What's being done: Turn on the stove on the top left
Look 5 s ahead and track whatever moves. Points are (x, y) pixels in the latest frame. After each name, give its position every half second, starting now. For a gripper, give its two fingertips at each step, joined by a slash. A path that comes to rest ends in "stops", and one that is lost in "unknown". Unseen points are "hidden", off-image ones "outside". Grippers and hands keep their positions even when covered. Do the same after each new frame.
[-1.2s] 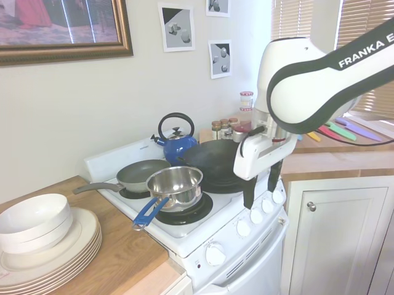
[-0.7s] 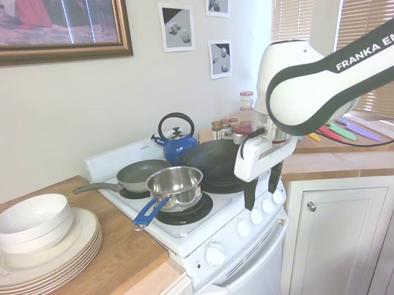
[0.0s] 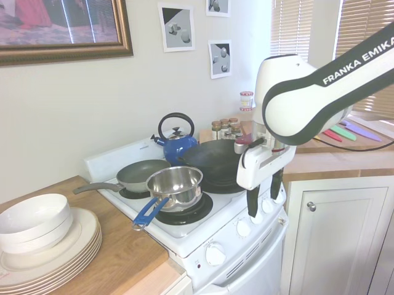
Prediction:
gripper: (272, 198)/(255, 212) (274, 201)/(257, 215) (270, 203)/(260, 211) (266, 206)/(263, 209) (264, 212)/(264, 212) (262, 210)/(262, 210) (262, 209)/(262, 209) (258, 208)/(258, 208) (257, 210)/(257, 210) (253, 214)/(253, 214) (253, 215)/(253, 215)

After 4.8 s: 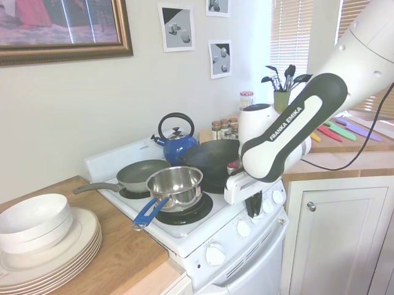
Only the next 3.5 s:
gripper: (253, 215)/(253, 215) (255, 217)/(255, 217) (258, 222)/(258, 222) (255, 222)/(255, 222) (258, 218)/(258, 218) (260, 216)/(260, 216) (264, 213)/(258, 217) (269, 213)/(254, 222)

